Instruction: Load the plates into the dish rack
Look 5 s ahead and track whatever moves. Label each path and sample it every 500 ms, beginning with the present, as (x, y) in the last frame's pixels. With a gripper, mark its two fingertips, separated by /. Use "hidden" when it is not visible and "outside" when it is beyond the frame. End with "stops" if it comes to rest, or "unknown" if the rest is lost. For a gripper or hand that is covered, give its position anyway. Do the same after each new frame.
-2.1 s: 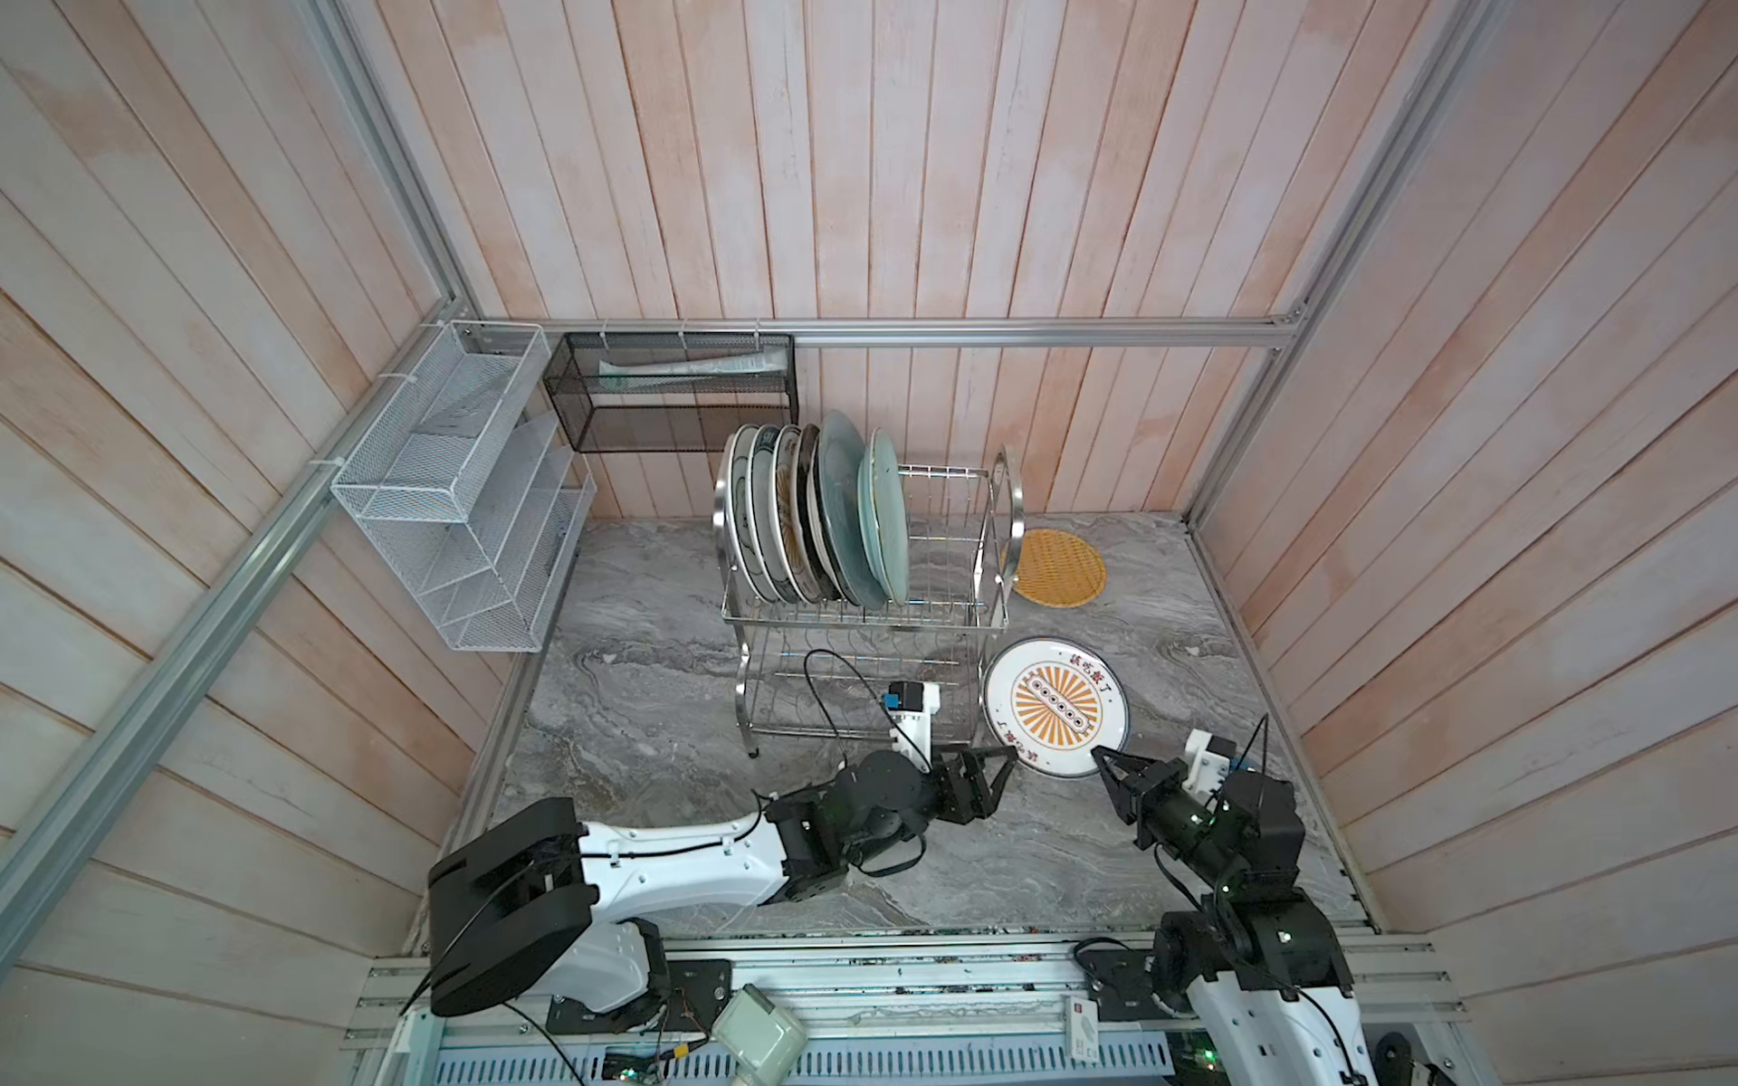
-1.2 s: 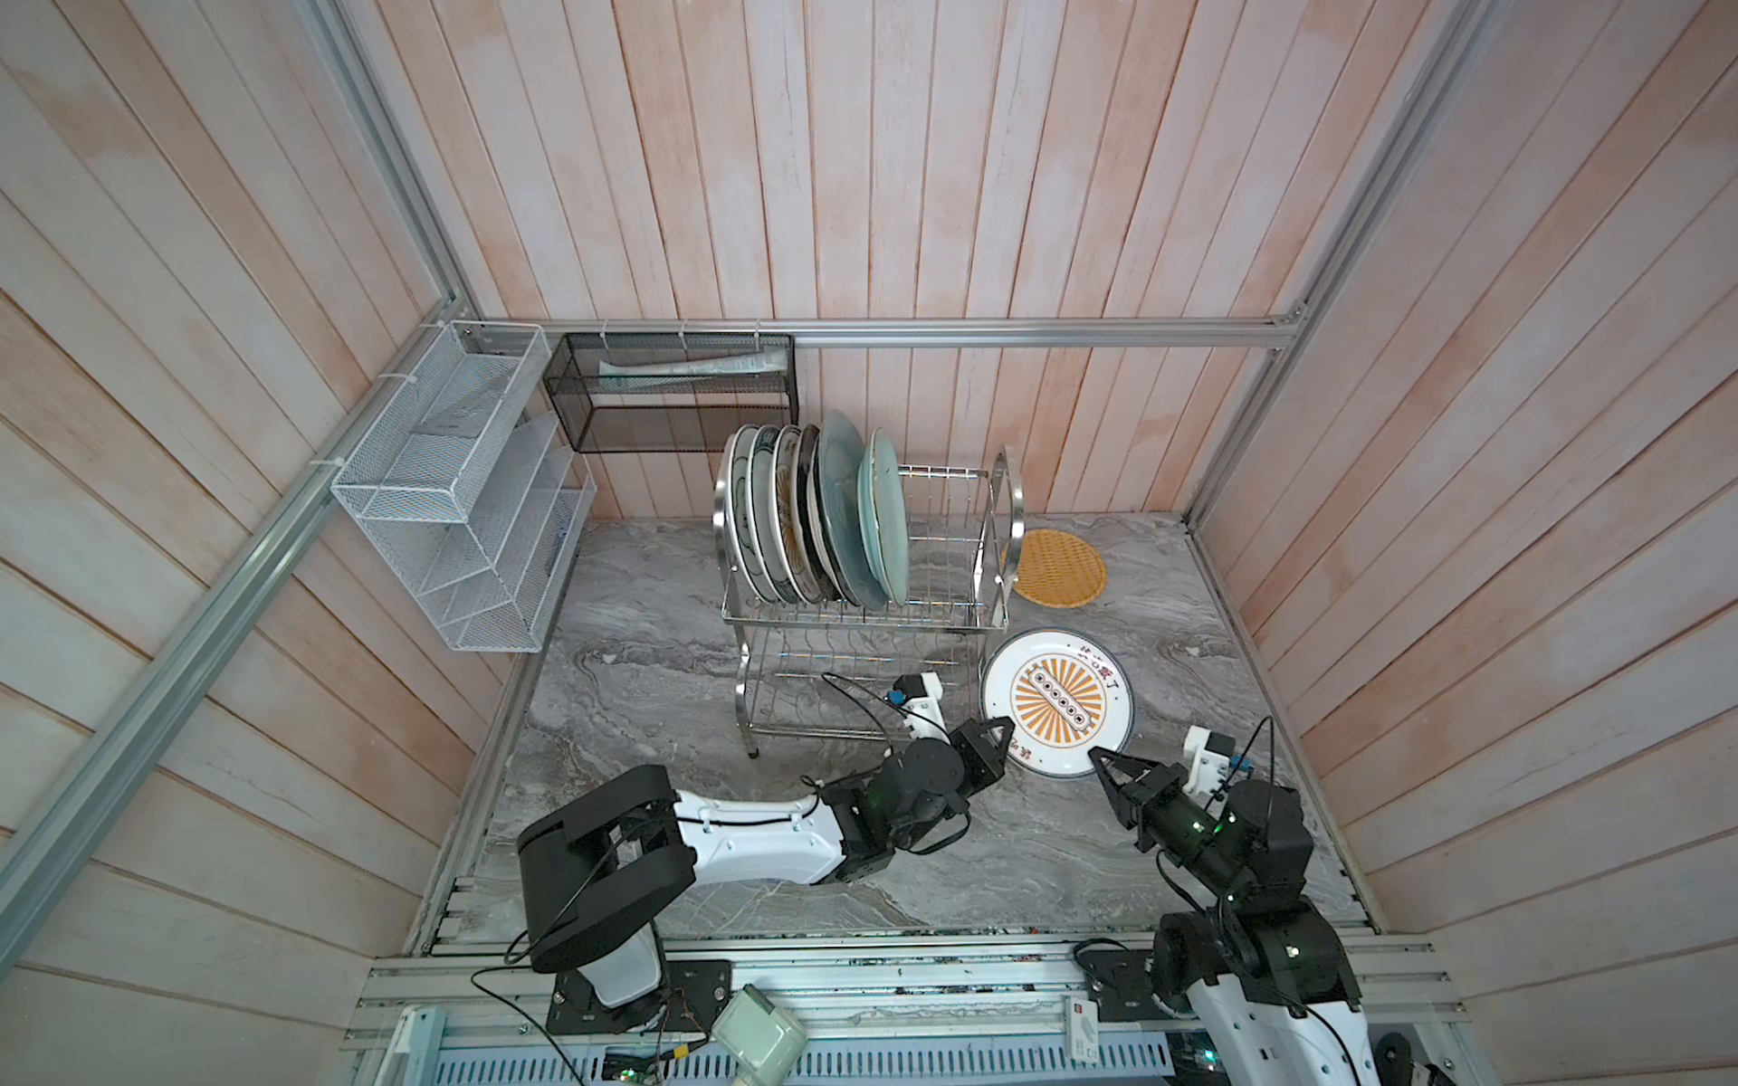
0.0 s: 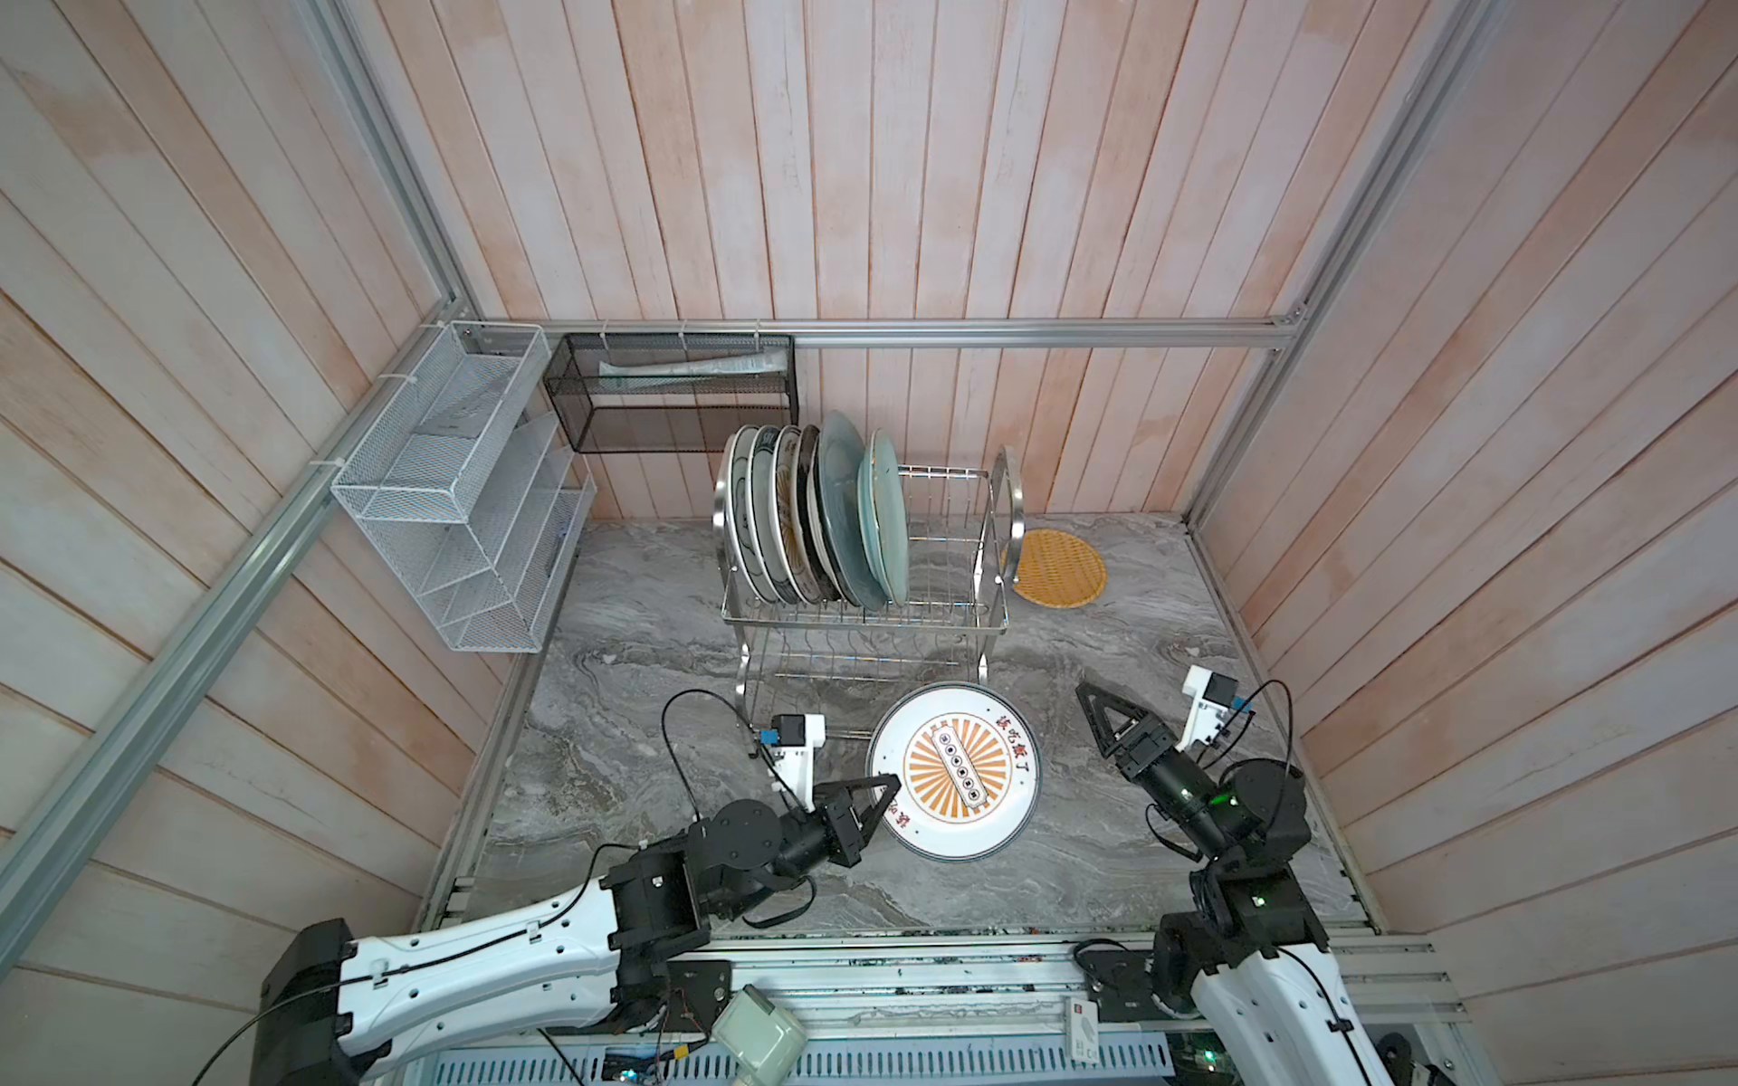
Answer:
white plate with orange sunburst: (953, 771) (1005, 673) (987, 475) (953, 453) (942, 470) (948, 481) (929, 507) (914, 514) stops
robot's left gripper: (896, 781)/(898, 781) (922, 686)/(923, 687) (923, 509)/(927, 509) (929, 479)/(932, 479) (926, 487)/(929, 487) (930, 487)/(933, 486) (915, 502)/(918, 502) (896, 510)/(899, 510) (898, 520)/(901, 520) (901, 524)/(904, 524) (916, 535)/(929, 534)
robot's right gripper: (1081, 686)/(1096, 699) (1080, 711)/(1102, 691) (1064, 728)/(1094, 693) (1068, 742)/(1101, 700) (1066, 739)/(1098, 700) (1064, 738)/(1096, 700) (1058, 738)/(1089, 701) stops

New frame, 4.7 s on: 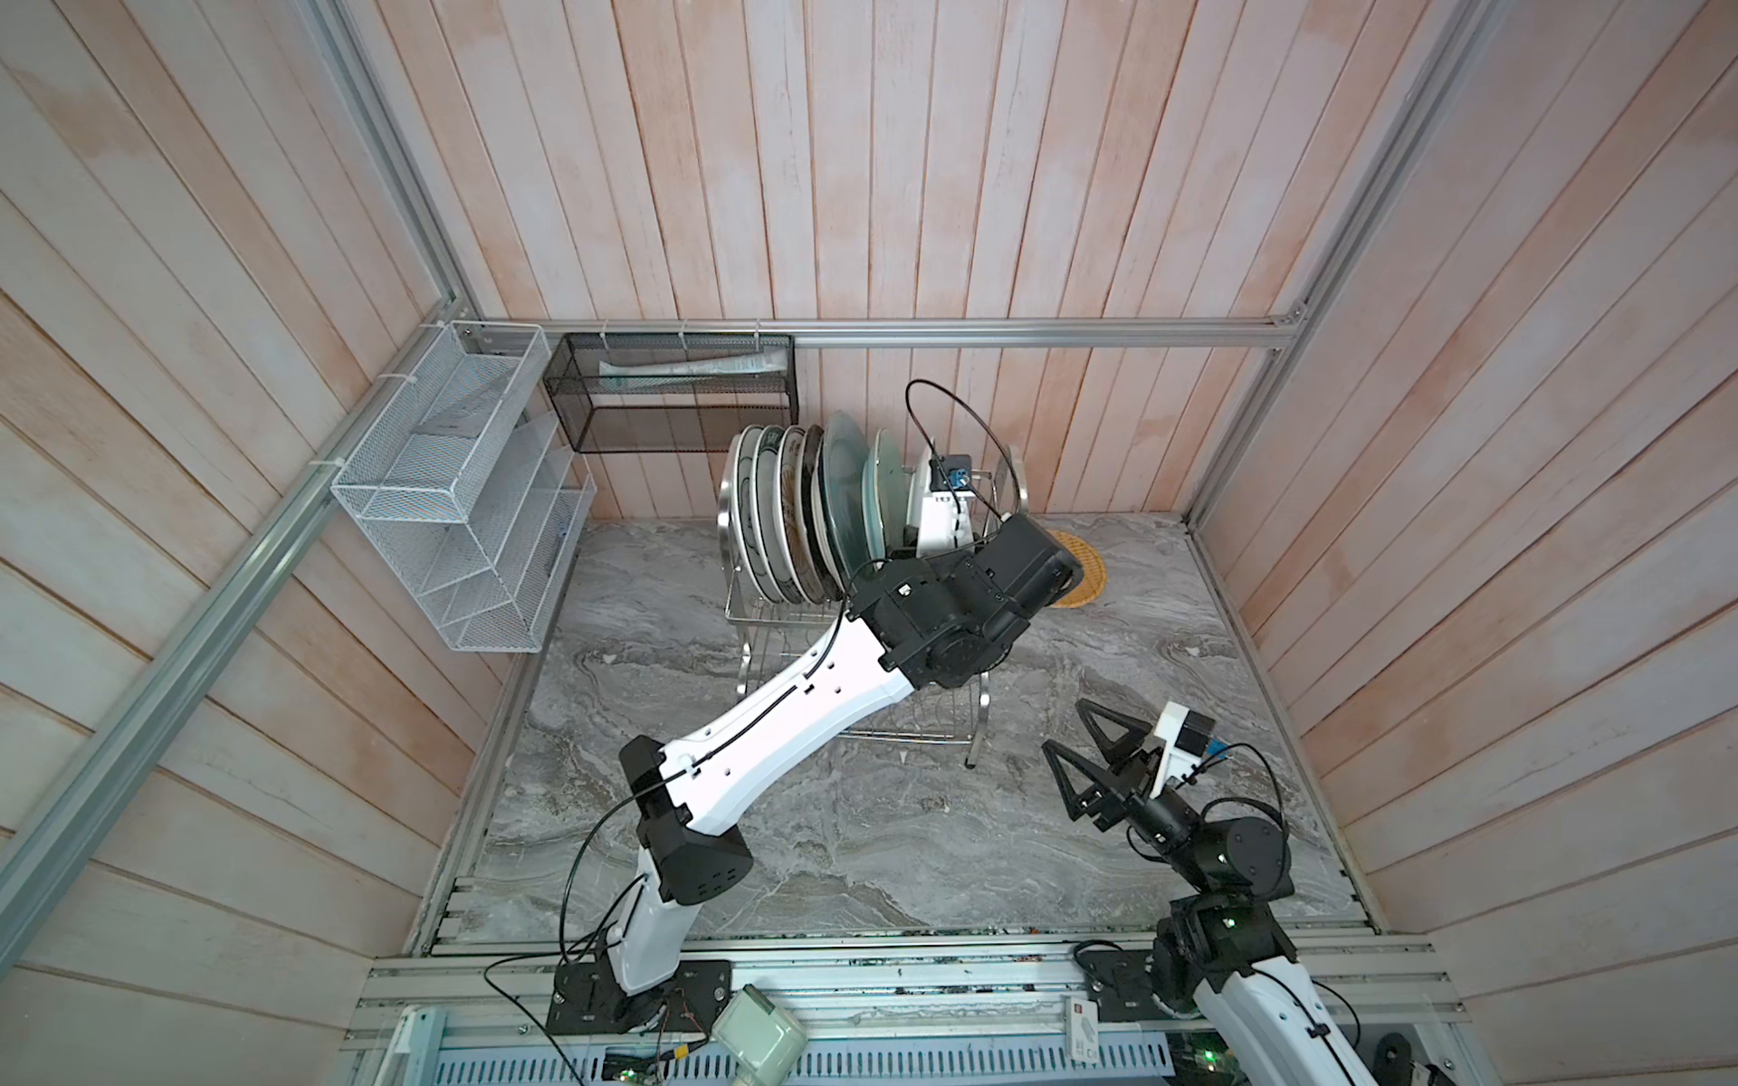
robot's left gripper: (908, 531)/(916, 531) (913, 536)/(932, 535) (899, 538)/(927, 537) (897, 525)/(931, 525) (888, 497)/(935, 497) (737, 628)/(822, 653) (699, 734)/(768, 765) (728, 748)/(796, 772) (683, 751)/(744, 767) (678, 753)/(739, 765) (669, 755)/(729, 765)
robot's right gripper: (1048, 742)/(1078, 703) (1047, 741)/(1078, 703) (1045, 742)/(1076, 704) (1043, 743)/(1075, 704) (1044, 742)/(1075, 703) (1056, 706)/(1093, 687) (1072, 644)/(1110, 678) (1077, 600)/(1091, 638) (1079, 579)/(1085, 605) (1080, 585)/(1080, 594) (1093, 578)/(1093, 582)

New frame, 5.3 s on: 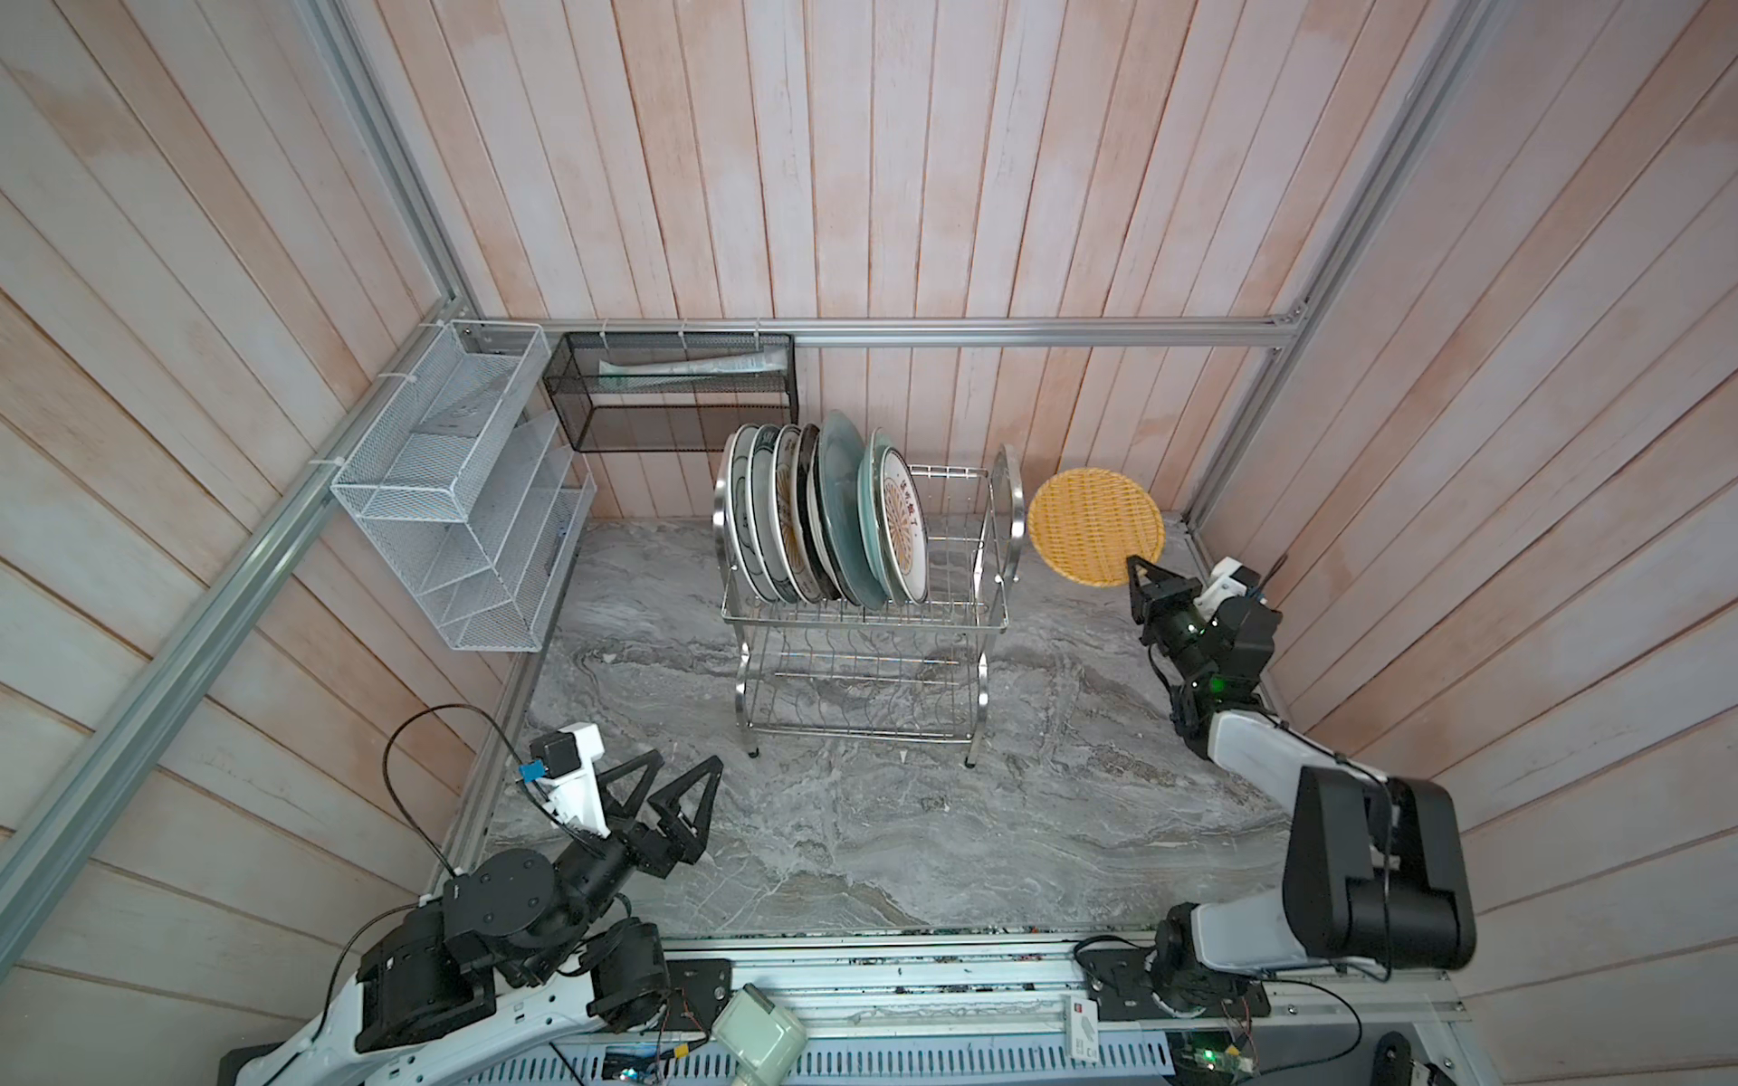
yellow woven plate: (1094, 527) (1109, 604) (1121, 672) (1109, 694) (1096, 715) (1083, 738) (1071, 761) (996, 778) (976, 639) (960, 467) (956, 492)
robot's left gripper: (662, 756)/(721, 764) (673, 754)/(735, 762) (796, 761)/(855, 782) (895, 768)/(947, 789) (994, 753)/(1033, 762) (1048, 740)/(1058, 739) (1025, 769)/(1027, 769) (943, 795)/(947, 796) (893, 627)/(898, 627) (917, 496)/(923, 496) (929, 504)/(934, 505)
robot's right gripper: (1131, 561)/(1130, 565) (1159, 635)/(1159, 639) (1168, 710)/(1168, 714) (1161, 727)/(1161, 732) (1149, 746)/(1149, 751) (1147, 761)/(1146, 765) (1148, 726)/(1147, 767) (1122, 708)/(1131, 736) (1073, 741)/(1093, 742) (1071, 754)/(1087, 736) (1071, 759)/(1087, 744)

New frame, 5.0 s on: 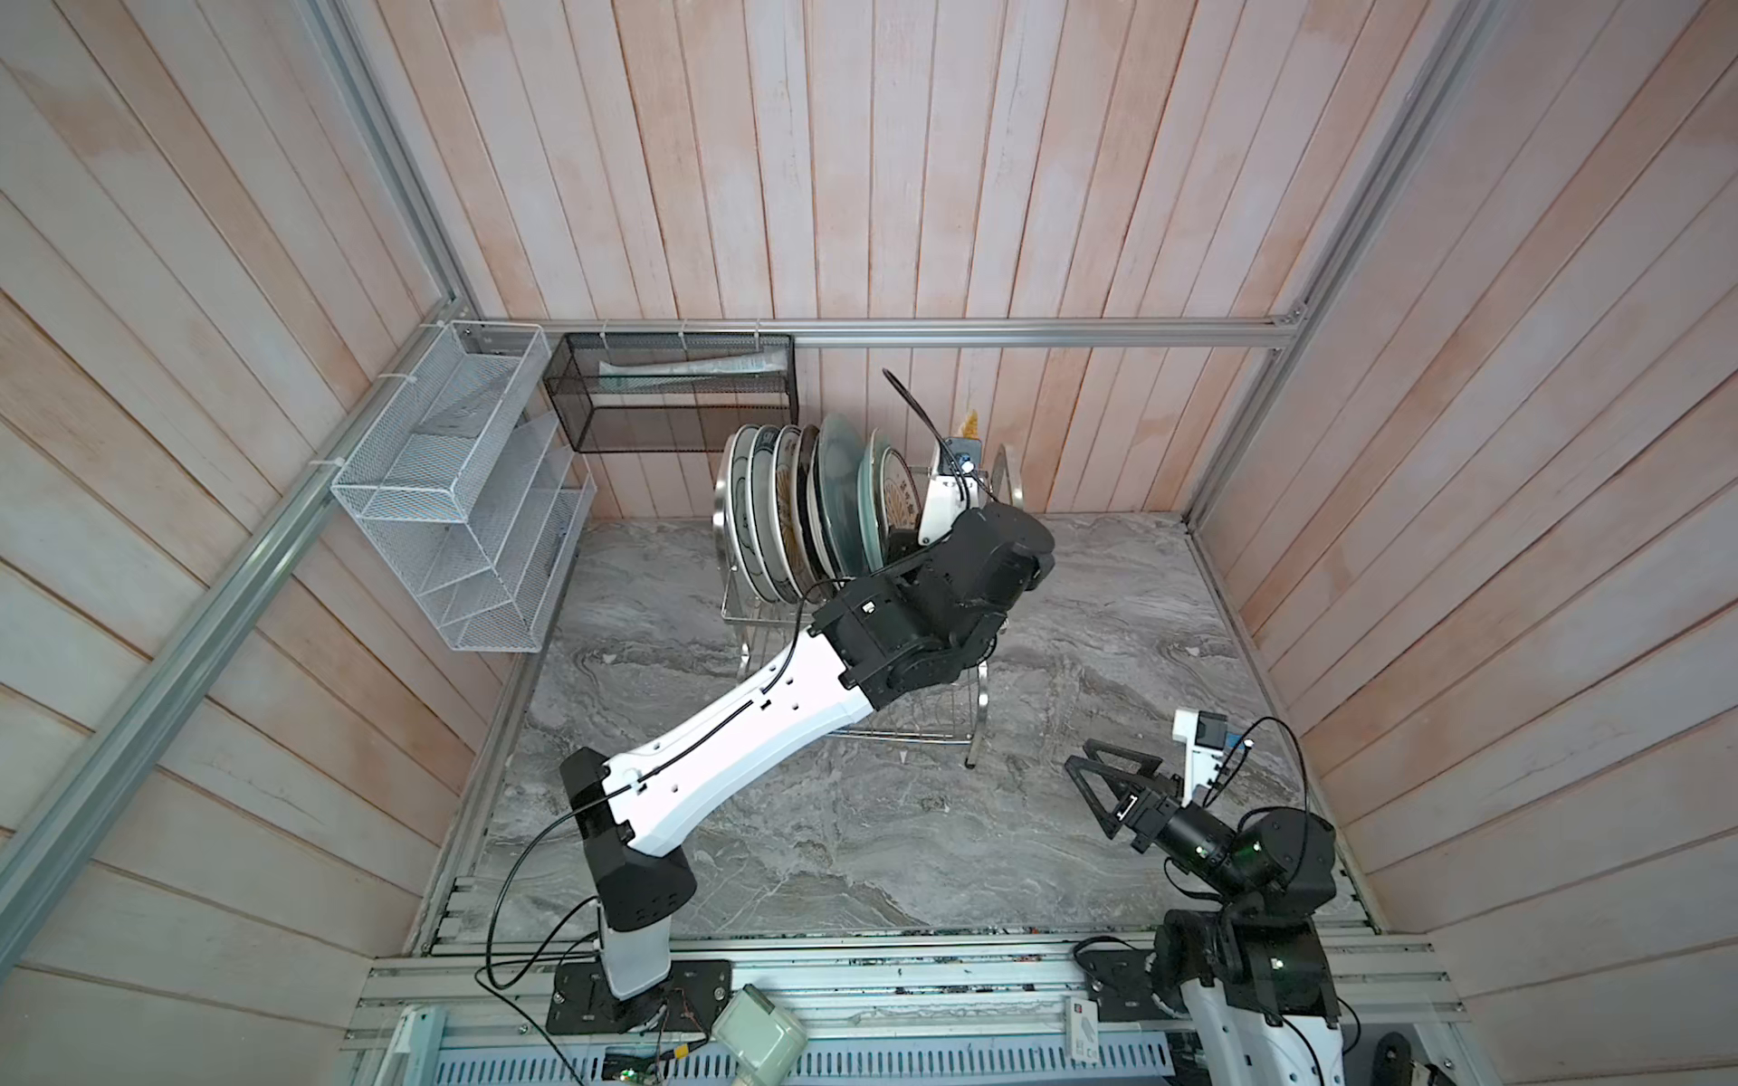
yellow woven plate: (956, 494) hidden hidden hidden hidden hidden hidden (945, 521) (931, 524) hidden hidden
robot's left gripper: (929, 506)/(934, 506) (912, 506)/(917, 506) (919, 514)/(924, 514) (920, 513)/(925, 513) (927, 498)/(932, 499) (926, 511)/(932, 511) (949, 521)/(967, 521) (945, 523)/(971, 522) (925, 528)/(955, 527) (922, 532)/(952, 532) (920, 501)/(941, 502)

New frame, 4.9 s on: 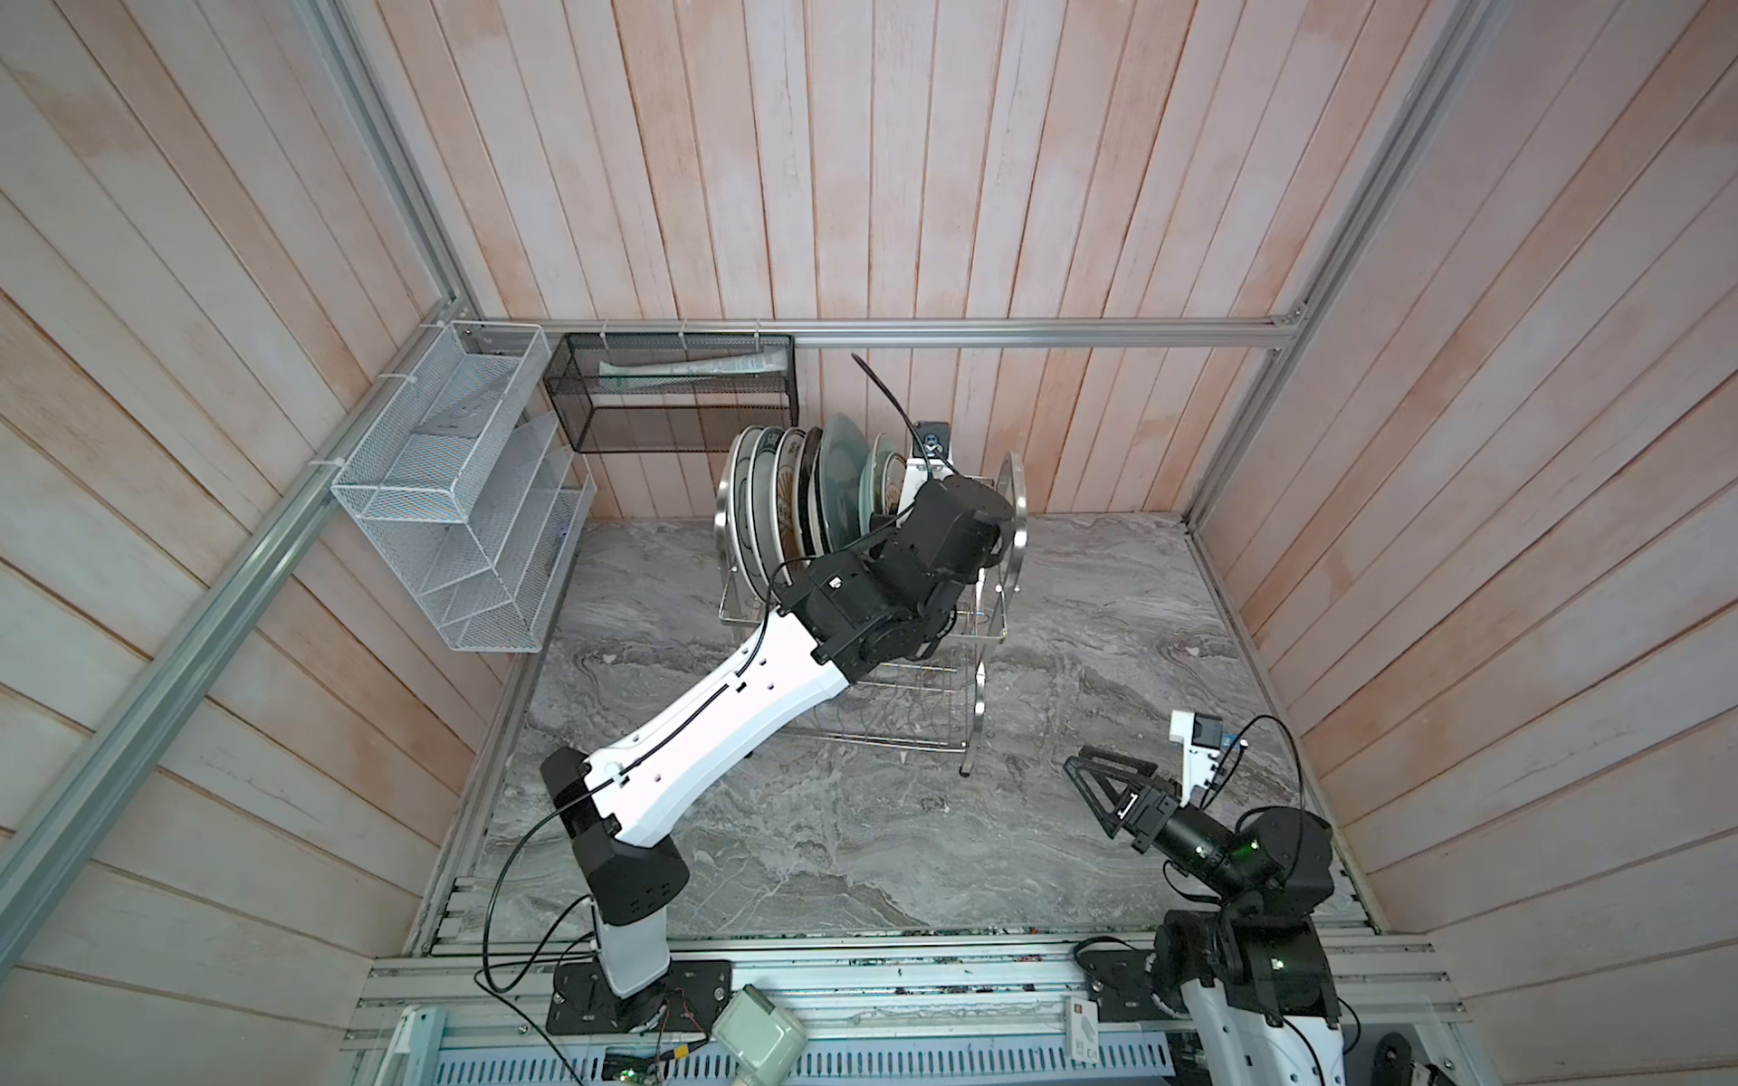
robot's left gripper: (918, 506)/(941, 507) (925, 497)/(945, 498) (913, 485)/(946, 488) (895, 478)/(964, 485) (746, 556)/(838, 568) (656, 702)/(736, 704) (677, 732)/(751, 719) (694, 714)/(750, 696) (705, 699)/(749, 685) (736, 693)/(756, 688) (770, 682)/(781, 682)
robot's right gripper: (1070, 760)/(1083, 750) (1069, 759)/(1081, 751) (1071, 756)/(1084, 749) (1071, 746)/(1088, 747) (1068, 730)/(1094, 733) (1008, 755)/(1043, 748) (949, 784)/(1003, 767) (954, 758)/(1012, 750) (954, 731)/(1000, 730) (959, 712)/(982, 712) (984, 689)/(995, 689)

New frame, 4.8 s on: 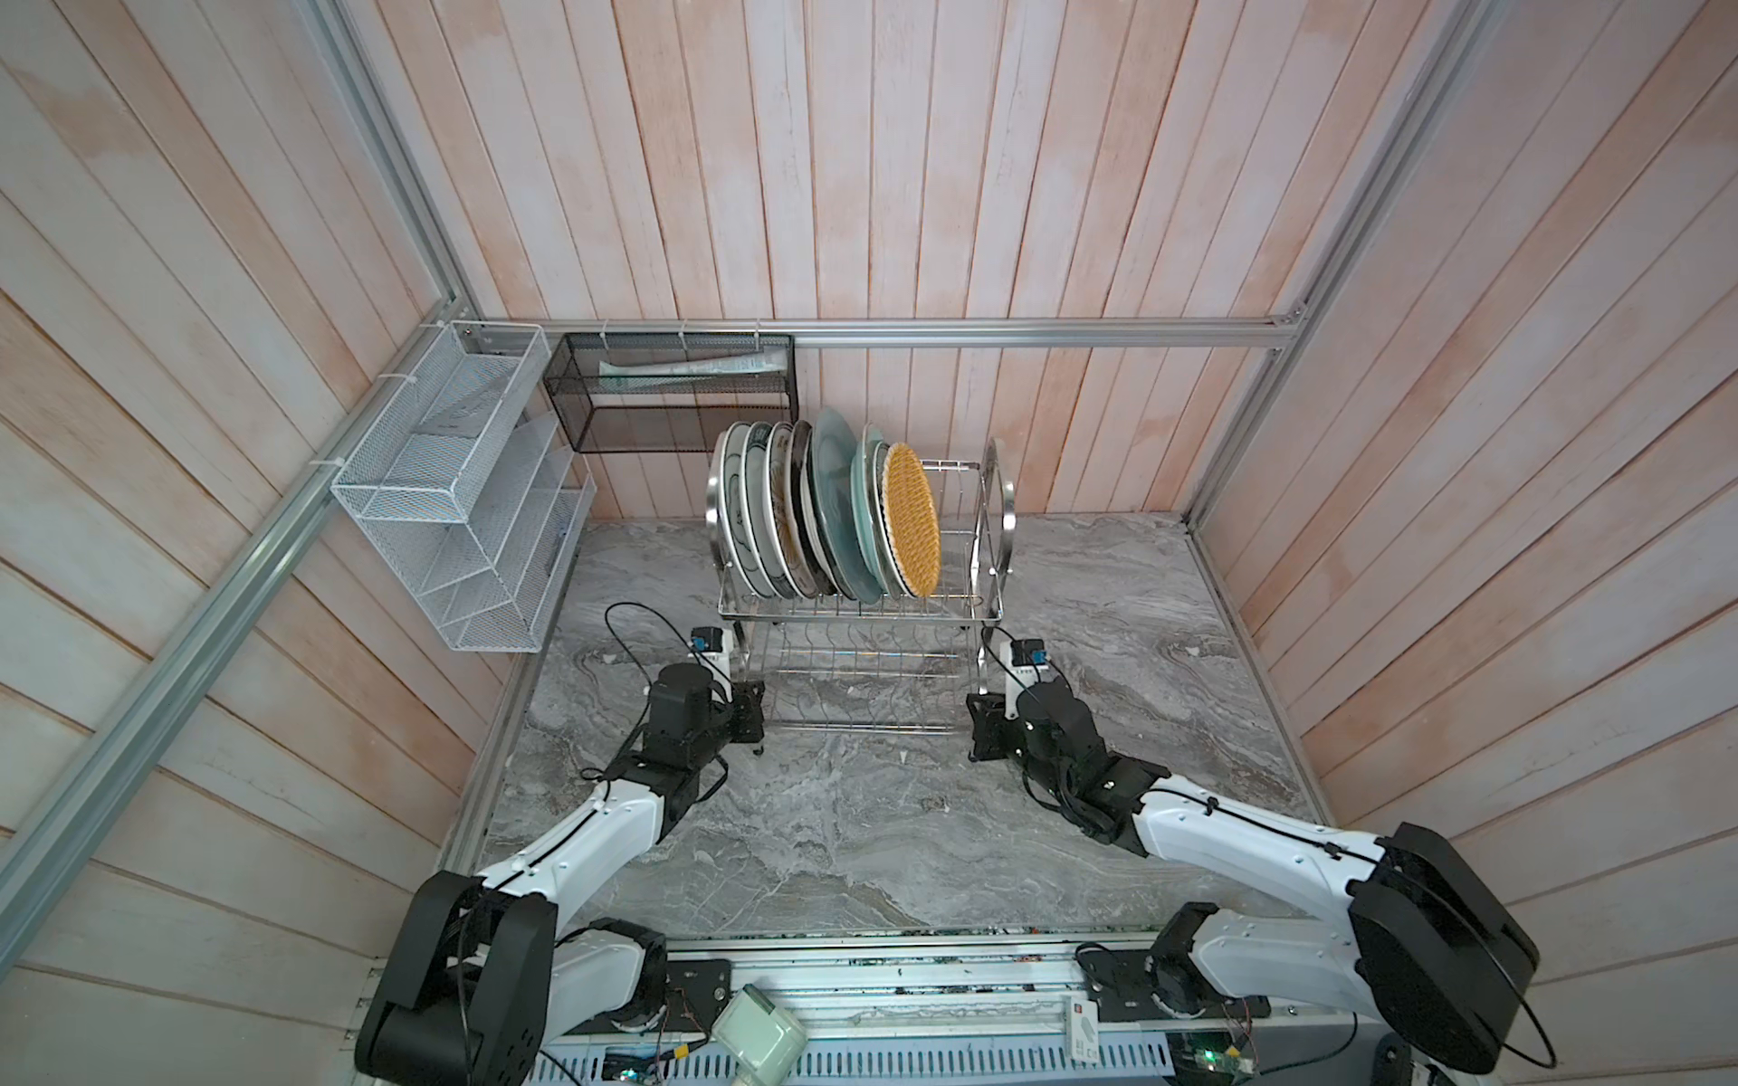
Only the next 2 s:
white plate with orange sunburst: (894, 519) (942, 505) stops
yellow woven plate: (910, 519) (959, 505) stops
chrome dish rack: (861, 586) (910, 576) stops
robot's left gripper: (753, 686)/(764, 686) (792, 675)/(807, 675) (676, 673)/(735, 646) (559, 749)/(622, 702) (585, 690)/(649, 661)
robot's right gripper: (969, 698)/(981, 697) (1005, 679)/(1030, 679) (1059, 641)/(1120, 655) (1124, 666)/(1193, 685) (1116, 662)/(1184, 674)

